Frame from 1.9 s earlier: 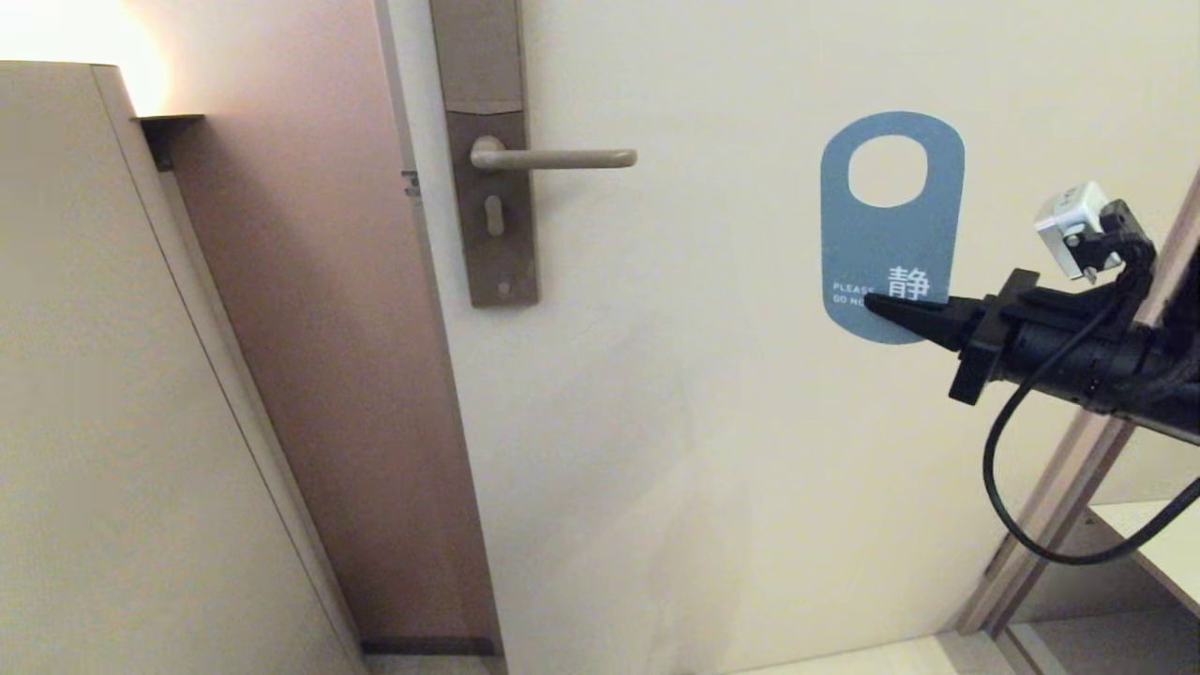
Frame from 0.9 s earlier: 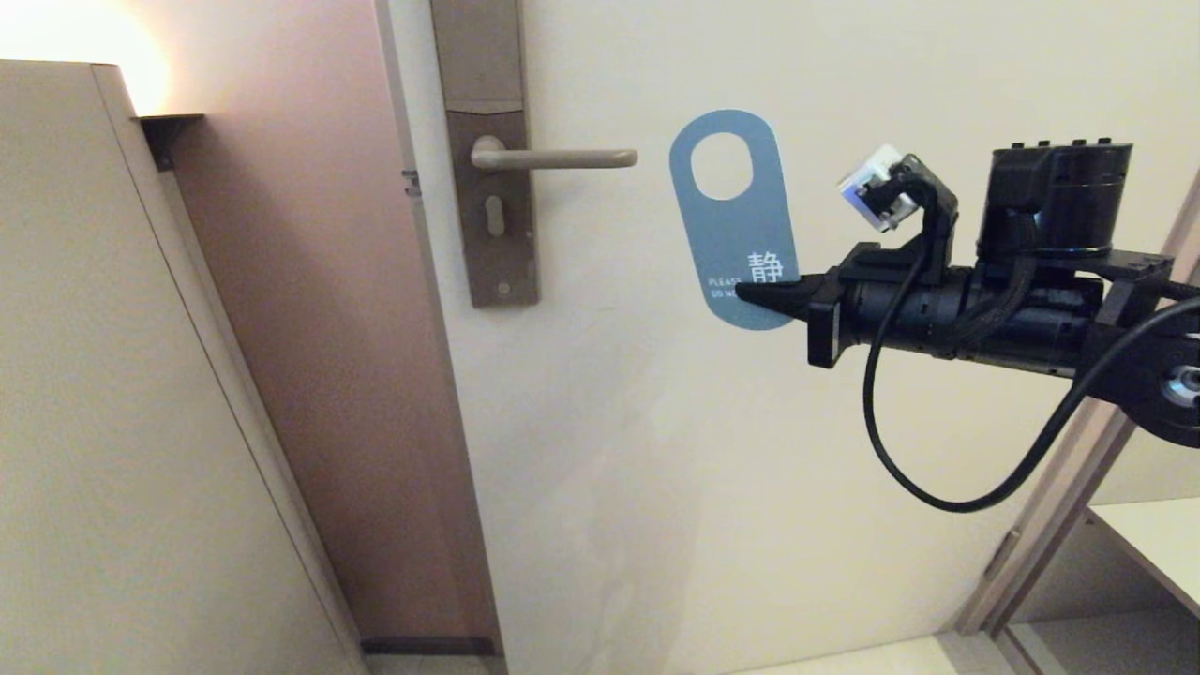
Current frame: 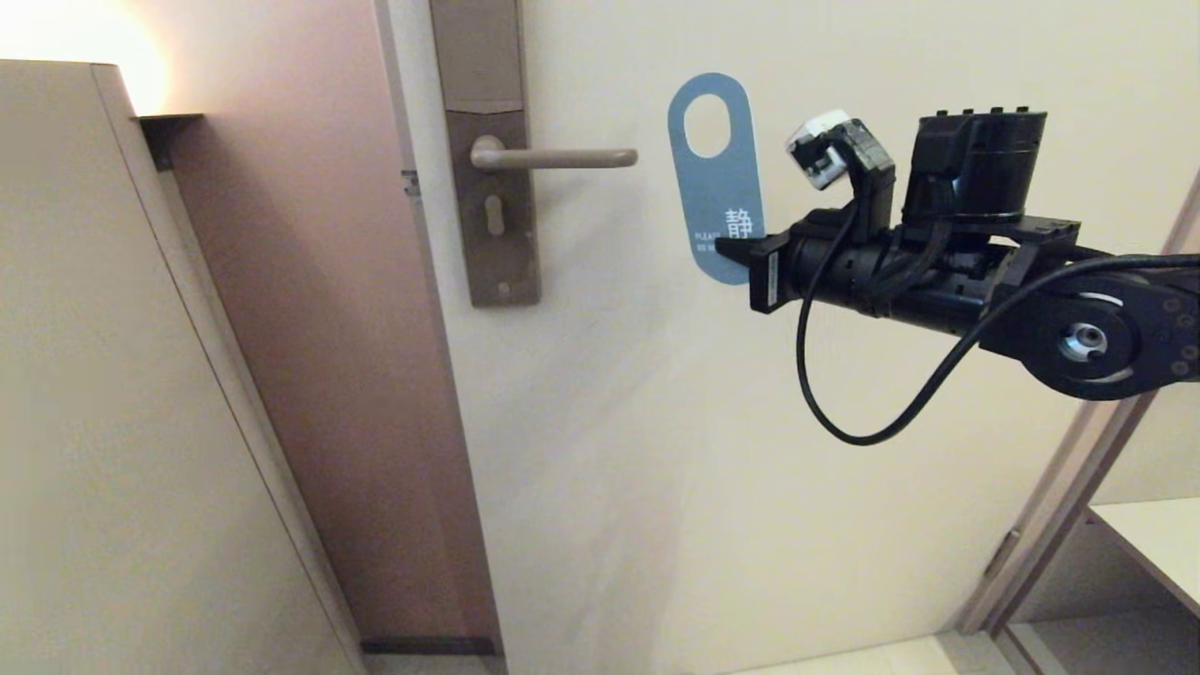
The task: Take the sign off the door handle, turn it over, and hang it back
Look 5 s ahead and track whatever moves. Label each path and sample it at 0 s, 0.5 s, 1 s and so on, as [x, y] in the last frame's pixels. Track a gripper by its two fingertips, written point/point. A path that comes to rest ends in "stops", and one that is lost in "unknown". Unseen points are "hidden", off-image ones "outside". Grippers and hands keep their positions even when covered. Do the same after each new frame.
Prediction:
blue and white door hanger sign: [716, 178] [681, 185] [663, 189] [655, 195] [652, 208] [621, 214] [581, 218] [543, 222] [532, 226] [522, 230] [516, 233]
robot's right gripper: [719, 237]/[721, 237] [688, 245]/[689, 244] [664, 255]/[666, 254] [659, 252]/[661, 251] [657, 261]/[659, 260] [642, 278]/[644, 278] [592, 273]/[594, 272] [542, 287]/[545, 287] [514, 304]/[517, 304] [506, 309]/[509, 308] [487, 325]/[490, 324]

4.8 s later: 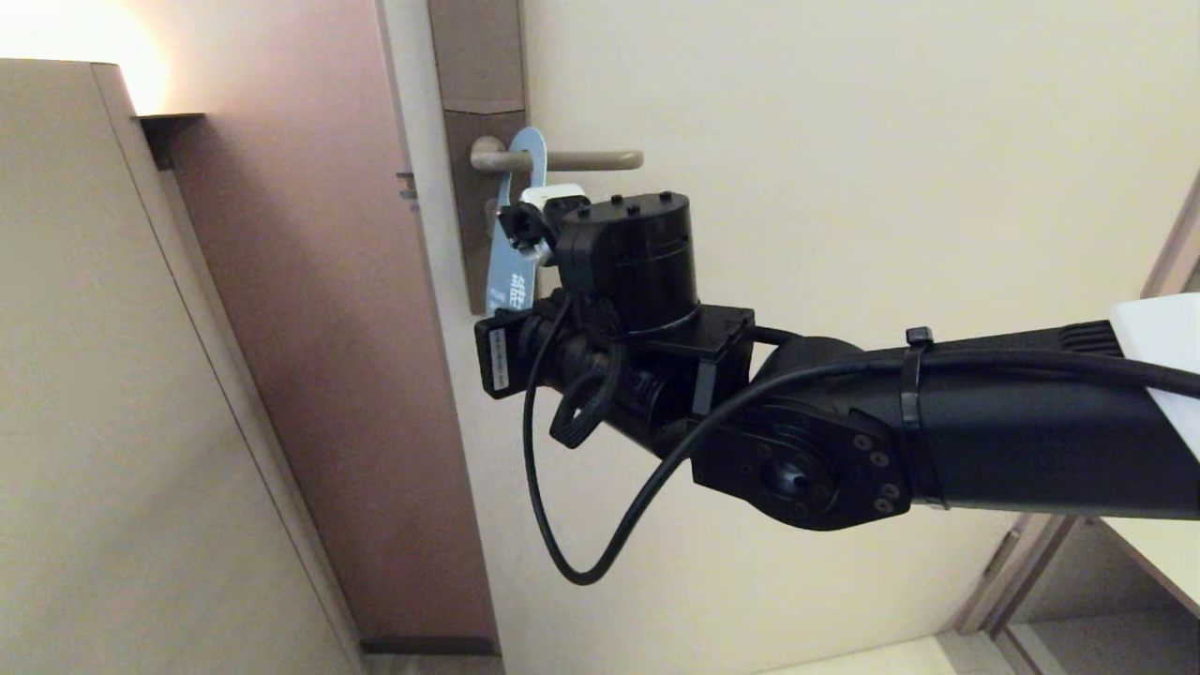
blue and white door hanger sign: [516, 232] [518, 233] [520, 234] [524, 235] [540, 239] [545, 239] [549, 239] [551, 240] [561, 236] [543, 242] [543, 242]
robot's right gripper: [494, 315]/[497, 314] [486, 330]/[489, 329] [489, 332]/[492, 331] [493, 337]/[496, 336] [471, 356]/[526, 341] [458, 361]/[549, 336] [533, 358]/[631, 332] [581, 311]/[683, 294] [606, 307]/[707, 289] [636, 313]/[724, 296] [681, 303]/[684, 302]

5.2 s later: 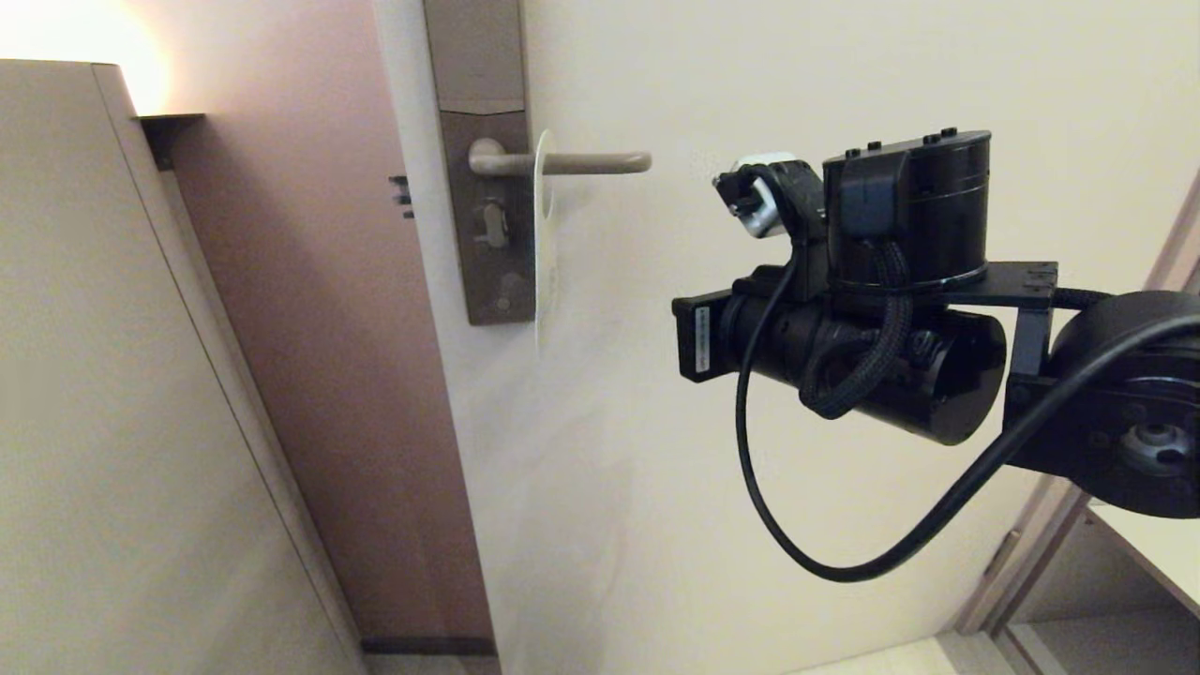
blue and white door hanger sign: [544, 242] [544, 242] [546, 244] [523, 241] [505, 239] [494, 238] stops
robot's right gripper: [677, 296]/[679, 296] [613, 260]/[616, 260] [562, 278]/[564, 277] [540, 261]/[542, 260] [499, 245]/[501, 245] [467, 232]/[470, 232] [467, 251]/[469, 250] [480, 276]/[482, 275] [523, 296]/[525, 295] [689, 341]/[691, 340] [928, 361]/[930, 361]

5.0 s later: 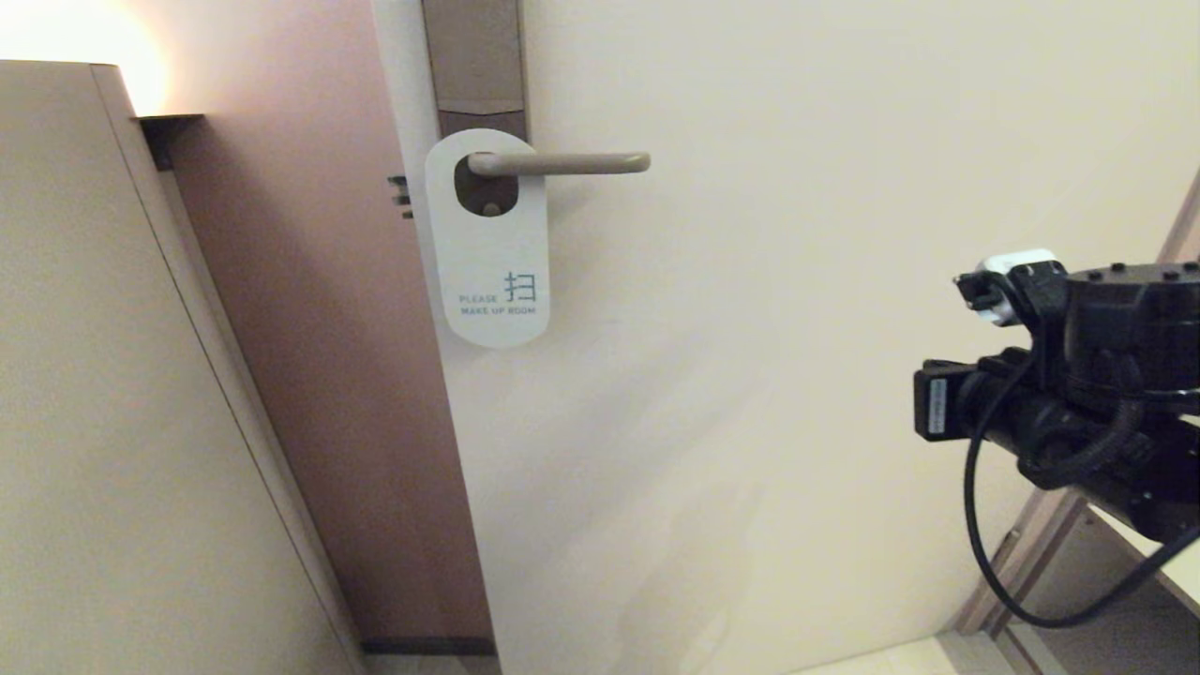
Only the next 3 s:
robot's right gripper: [928, 361]/[930, 361] [1108, 475]/[1111, 475] [1198, 607]/outside outside outside outside outside

